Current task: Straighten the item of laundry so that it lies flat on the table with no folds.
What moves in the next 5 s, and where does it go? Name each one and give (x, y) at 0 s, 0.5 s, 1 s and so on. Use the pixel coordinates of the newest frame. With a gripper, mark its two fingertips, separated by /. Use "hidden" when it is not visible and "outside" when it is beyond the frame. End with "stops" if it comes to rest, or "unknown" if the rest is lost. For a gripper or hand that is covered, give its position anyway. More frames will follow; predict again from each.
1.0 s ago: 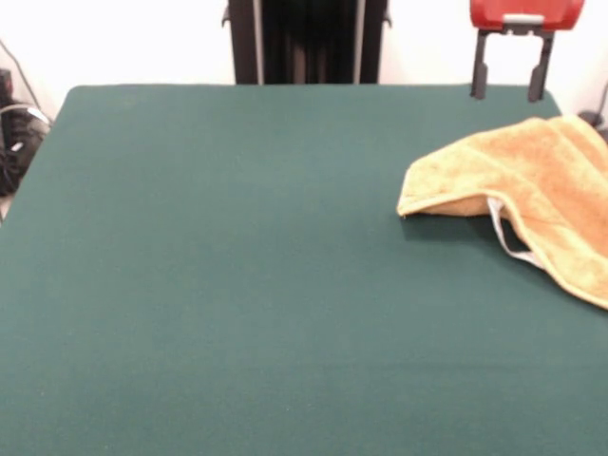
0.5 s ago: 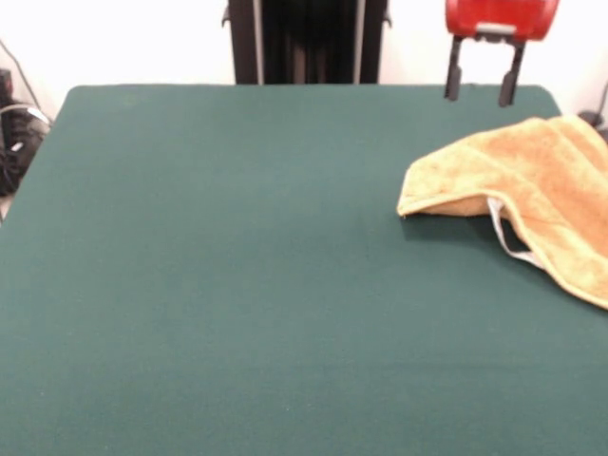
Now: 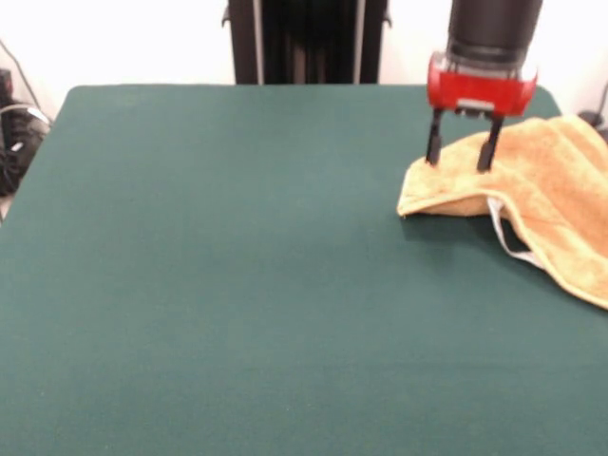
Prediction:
gripper: (480, 163)/(442, 157) (481, 215)/(444, 210) (498, 239)/(461, 237) (497, 241)/(461, 239) (483, 247)/(445, 243) (508, 221)/(462, 216) (544, 178)/(495, 170) (496, 202)/(456, 189) (454, 228)/(421, 213) (430, 235)/(401, 219) (429, 236)/(402, 219)

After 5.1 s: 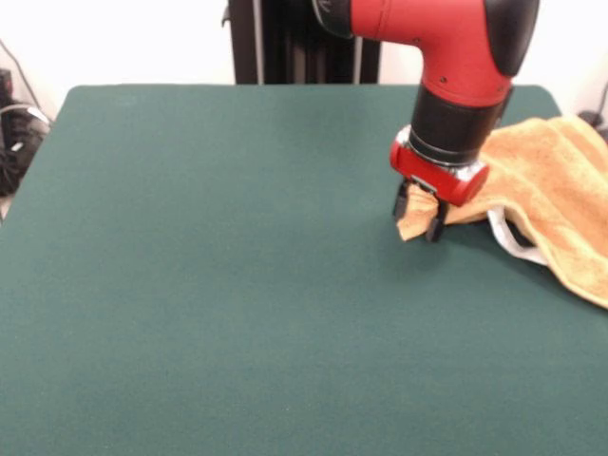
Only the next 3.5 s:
orange towel: (546, 199) (547, 200) (529, 206) (459, 221) (354, 228) (297, 238) (294, 242) (298, 242)
gripper: (430, 236)/(405, 220) (418, 229)/(418, 229) (399, 227)/(398, 226) (301, 217)/(300, 216) (174, 211)/(173, 210) (125, 248)/(117, 239) (159, 288)/(137, 269) (219, 297)/(191, 280)

